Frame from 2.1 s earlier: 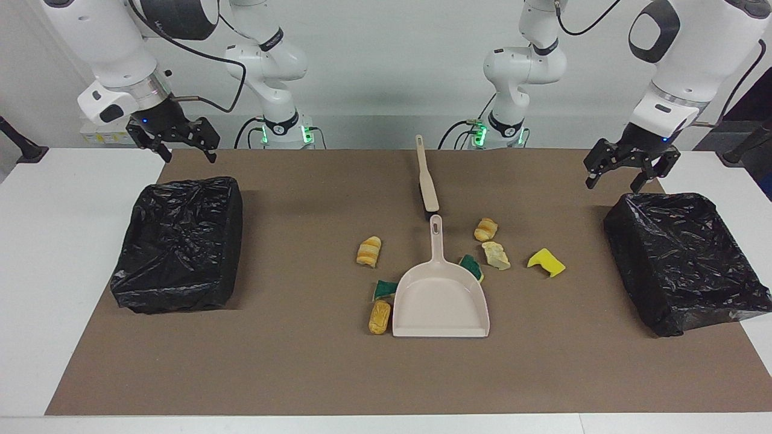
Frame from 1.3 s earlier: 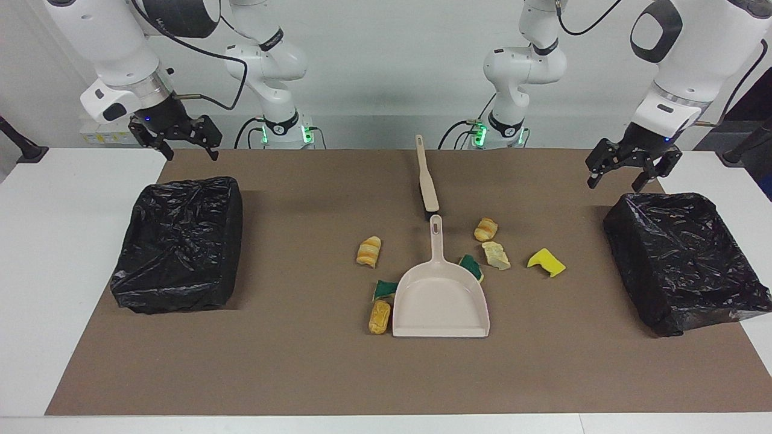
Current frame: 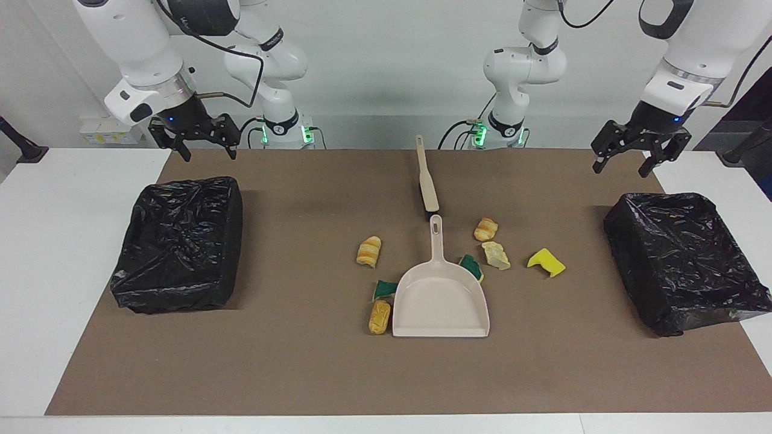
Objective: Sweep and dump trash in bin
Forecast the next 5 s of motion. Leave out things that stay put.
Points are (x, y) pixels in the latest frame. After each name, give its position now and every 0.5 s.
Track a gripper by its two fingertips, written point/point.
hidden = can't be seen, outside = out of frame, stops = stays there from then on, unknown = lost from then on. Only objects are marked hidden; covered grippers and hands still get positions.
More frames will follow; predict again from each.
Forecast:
beige hand brush: (427, 183) (427, 183) (427, 183) (427, 183) (427, 183) (427, 183) (427, 183) (428, 184) (476, 203) (537, 222) (575, 240)
robot's left gripper: (602, 161)/(645, 164) (602, 157)/(645, 159) (561, 155)/(604, 159) (482, 152)/(519, 154) (435, 151)/(467, 153) (410, 156)/(438, 158) (410, 161)/(432, 163) (423, 170)/(431, 170) (459, 178)/(467, 176) (519, 197)/(528, 195) (570, 222)/(579, 221)
robot's right gripper: (199, 165)/(241, 162) (228, 195)/(268, 190) (243, 207)/(283, 203) (257, 213)/(295, 207) (306, 224)/(343, 217) (346, 229)/(382, 225) (357, 236)/(393, 233) (360, 232)/(395, 227) (358, 231)/(392, 225) (390, 229)/(421, 224) (417, 243)/(445, 239)

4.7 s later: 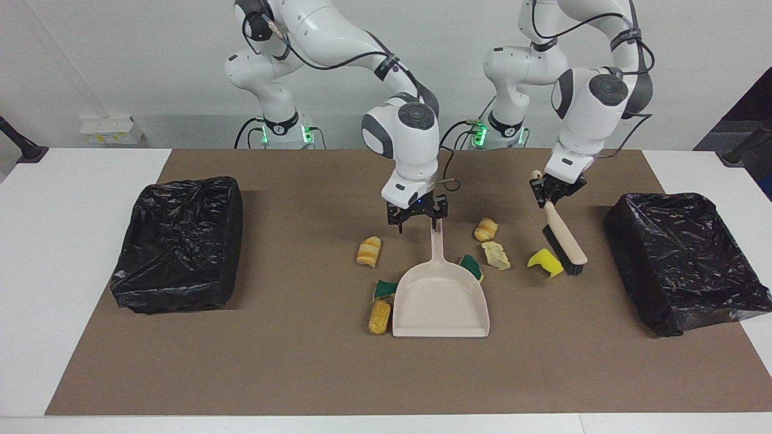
beige dustpan: (440, 293) (440, 293) (445, 293) (447, 294) (425, 289) (406, 258) (408, 241) (418, 242) (427, 246) stops
beige hand brush: (560, 229) (584, 247) (594, 253) (591, 251) (584, 247) (581, 243) (581, 242) (562, 242) (502, 235) (477, 223) (483, 206)
green and yellow sponge: (470, 265) (470, 265) (471, 262) (472, 259) (472, 259) (472, 259) (472, 259) (472, 259) (443, 260) (428, 261) (429, 263)
pale crumpled scrap: (496, 254) (496, 254) (496, 254) (496, 254) (496, 254) (496, 254) (496, 254) (496, 254) (459, 247) (436, 241) (433, 238)
yellow sponge piece: (546, 262) (546, 262) (546, 262) (546, 262) (546, 262) (546, 262) (546, 262) (536, 259) (482, 247) (454, 240) (451, 238)
robot's left gripper: (543, 207)/(552, 206) (578, 228)/(587, 227) (578, 231)/(587, 231) (574, 227)/(584, 226) (568, 223)/(577, 222) (567, 221)/(576, 220) (565, 219)/(574, 218) (546, 219)/(555, 218) (486, 211)/(494, 212) (453, 200)/(461, 200) (462, 176)/(470, 174)
robot's right gripper: (403, 232)/(433, 228) (420, 245)/(447, 241) (426, 243)/(441, 240) (417, 245)/(428, 242) (365, 240)/(374, 233) (353, 232)/(357, 222) (370, 228)/(370, 218) (377, 236)/(376, 226) (382, 244)/(382, 234) stops

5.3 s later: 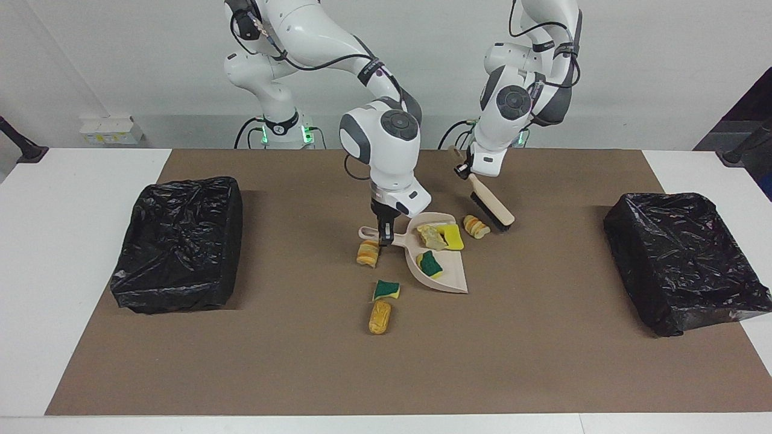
beige dustpan: (429, 248) (429, 248) (429, 248) (429, 248) (426, 250) (409, 256) (356, 257) (302, 260) (223, 258) (169, 242) (141, 217)
beige hand brush: (486, 197) (479, 213) (472, 230) (456, 241) (460, 219) (453, 190) (427, 172) (417, 166) stops
green and yellow sponge: (429, 264) (429, 264) (429, 264) (424, 264) (421, 264) (402, 273) (349, 275) (294, 278) (214, 275) (162, 260) (160, 251)
small croissant: (476, 227) (473, 233) (462, 248) (441, 257) (437, 254) (420, 258) (372, 260) (320, 262) (243, 259) (191, 247) (186, 230)
pale crumpled scrap: (431, 236) (431, 236) (426, 236) (415, 237) (411, 237) (392, 242) (339, 242) (285, 244) (206, 241) (157, 228) (164, 224)
yellow sponge piece: (450, 236) (450, 236) (446, 238) (429, 242) (423, 239) (405, 246) (355, 245) (302, 246) (225, 243) (175, 230) (171, 223)
robot's left gripper: (464, 178)/(470, 174) (453, 205)/(459, 201) (446, 220)/(454, 219) (436, 213)/(444, 214) (453, 194)/(462, 194) (443, 167)/(452, 166) (411, 148)/(419, 147) (407, 150)/(415, 149) (409, 159)/(427, 157) (419, 169)/(450, 169) (479, 173)/(515, 175)
robot's right gripper: (382, 246)/(382, 236) (383, 246)/(382, 236) (382, 246)/(382, 236) (380, 247)/(379, 237) (379, 247)/(379, 237) (357, 258)/(356, 248) (301, 255)/(303, 244) (198, 257)/(202, 245) (111, 244)/(117, 233) (76, 221)/(81, 209) (66, 192)/(67, 179)

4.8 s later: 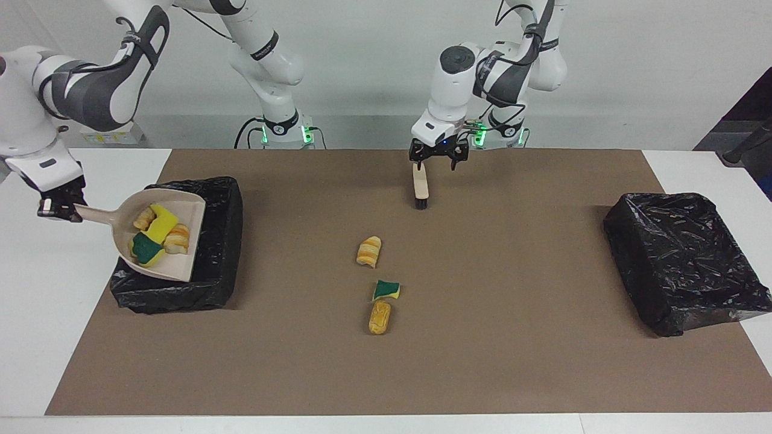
beige dustpan: (153, 230) (128, 202) (127, 185) (188, 205) (305, 243) (380, 284) (436, 289) (445, 295) (438, 296) stops
green and yellow sponge: (147, 250) (174, 252) (194, 254) stops
small croissant: (176, 239) (198, 221) (214, 207) hidden (214, 207) stops
pale crumpled scrap: (145, 219) (185, 230) (214, 237) hidden (214, 237) stops
yellow sponge piece: (162, 222) (182, 225) (197, 228) stops
robot's left gripper: (447, 175)/(481, 176) (509, 163)/(549, 167) (562, 148)/(609, 151) (575, 157)/(621, 162) (579, 156)/(625, 160) (579, 155)/(626, 160) (579, 155)/(626, 160) (580, 156)/(627, 160) (585, 163)/(634, 167) (537, 210)/(582, 217) (463, 238)/(502, 243)
robot's right gripper: (71, 206)/(74, 193) (49, 178)/(51, 164) (70, 169)/(76, 157) (152, 183)/(162, 172) (249, 198)/(260, 189) (340, 232)/(351, 226) (404, 237)/(415, 234) (426, 244)/(437, 243) (410, 236)/(438, 237) (407, 189)/(440, 188) (400, 155)/(429, 155)

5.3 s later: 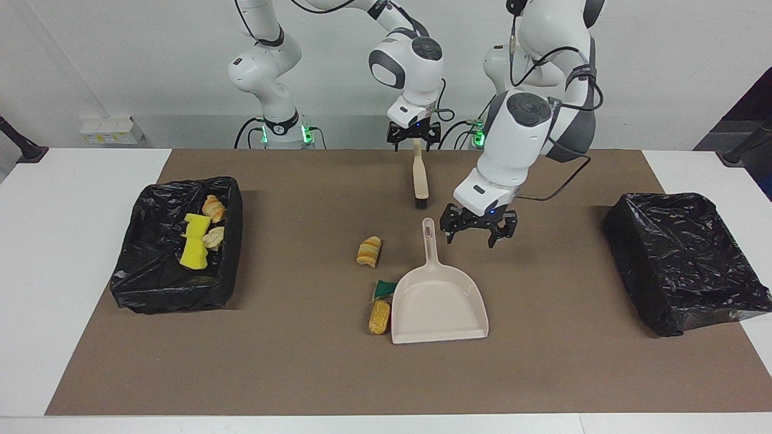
beige dustpan: (438, 297) (438, 297) (442, 299) (460, 304) (473, 298) (463, 280) (458, 270) (457, 269) (458, 269) stops
beige hand brush: (420, 171) (417, 171) (412, 176) (397, 189) (368, 210) (342, 244) (330, 271) (347, 277) (369, 281) (395, 280) (429, 258)
small green and yellow sponge piece: (386, 289) (386, 289) (386, 289) (386, 289) (386, 289) (386, 289) (386, 289) (386, 289) (392, 283) (408, 273) (451, 257)
golden corn-like food piece: (380, 317) (380, 317) (380, 317) (380, 317) (380, 317) (380, 317) (380, 317) (380, 317) (397, 315) (424, 312) (461, 304)
robot's left gripper: (439, 248)/(475, 251) (419, 252)/(452, 255) (423, 257)/(444, 258) (466, 267)/(478, 269) (495, 262)/(505, 269) (496, 255)/(502, 264) (492, 248)/(498, 256) (491, 246)/(496, 255) (491, 246)/(497, 254) (494, 246)/(500, 255) (498, 248)/(504, 256)
robot's right gripper: (398, 145)/(425, 146) (405, 148)/(419, 148) (411, 152)/(419, 152) (396, 162)/(405, 163) (358, 181)/(367, 181) (334, 215)/(344, 215) (320, 238)/(330, 237) (336, 243)/(346, 242) (343, 260)/(353, 258) (380, 249)/(389, 246) (422, 217)/(431, 214)

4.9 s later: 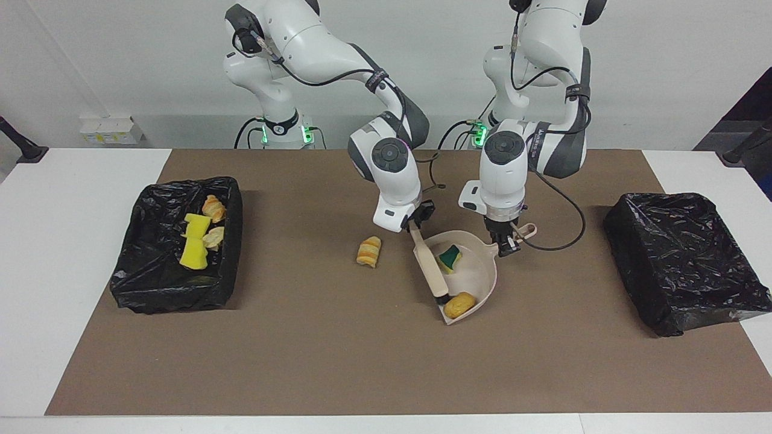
beige dustpan: (463, 269) (464, 269) (454, 259) (438, 245) (437, 244) (438, 244) (447, 251) (519, 260) (616, 248) (677, 242) (727, 240)
beige hand brush: (427, 260) (440, 247) (341, 235) (319, 236) (352, 241) (409, 219) (400, 219) (397, 204) (417, 185) stops
striped bread roll: (369, 251) (369, 251) (369, 251) (369, 251) (375, 251) (423, 249) (431, 254) (500, 262) (596, 250) (660, 246) (713, 247)
small green and yellow sponge piece: (449, 258) (459, 254) (449, 245) (434, 231) (434, 229) (439, 231) (451, 239) (521, 249) (615, 234) (677, 227) (729, 224)
golden corn-like food piece: (460, 305) (467, 300) (456, 289) (436, 272) (434, 270) (435, 271) (440, 277) (513, 287) (619, 275) (687, 270) (743, 269)
robot's left gripper: (498, 248)/(504, 256) (500, 248)/(506, 257) (491, 239)/(496, 248) (471, 227)/(475, 235) (470, 226)/(474, 234) (470, 228)/(475, 236) (490, 242)/(493, 250) (555, 250)/(558, 260) (651, 235)/(659, 244) (768, 206)/outside outside
robot's right gripper: (418, 223)/(427, 219) (385, 198)/(394, 196) (323, 206)/(333, 205) (317, 205)/(326, 205) (359, 212)/(368, 212) (406, 189)/(414, 188) (388, 190)/(398, 188) (378, 177)/(387, 176) (409, 153)/(418, 153) (415, 161)/(423, 160) (409, 163)/(427, 162)

